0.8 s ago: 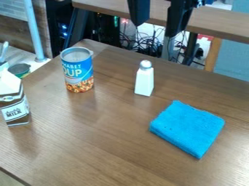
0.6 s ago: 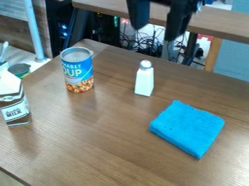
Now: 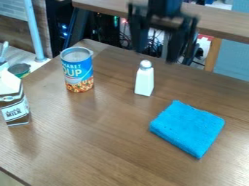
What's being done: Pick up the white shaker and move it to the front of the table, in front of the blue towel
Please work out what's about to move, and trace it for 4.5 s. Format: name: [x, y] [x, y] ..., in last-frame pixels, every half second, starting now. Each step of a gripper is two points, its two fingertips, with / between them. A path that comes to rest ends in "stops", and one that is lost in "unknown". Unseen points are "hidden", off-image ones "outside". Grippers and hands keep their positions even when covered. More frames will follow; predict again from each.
white salt shaker: [144, 80] [144, 80] [144, 80] [144, 80] [144, 80] [148, 64] [149, 52] [144, 117] [140, 160] [137, 173]
black robot gripper: [140, 52]/[170, 63] [139, 62]/[166, 71] [138, 69]/[162, 76] [137, 71]/[158, 78] [136, 73]/[154, 79] [139, 58]/[157, 63] [137, 46]/[158, 50] [134, 106]/[152, 118] [129, 146]/[147, 164] [124, 154]/[143, 178]

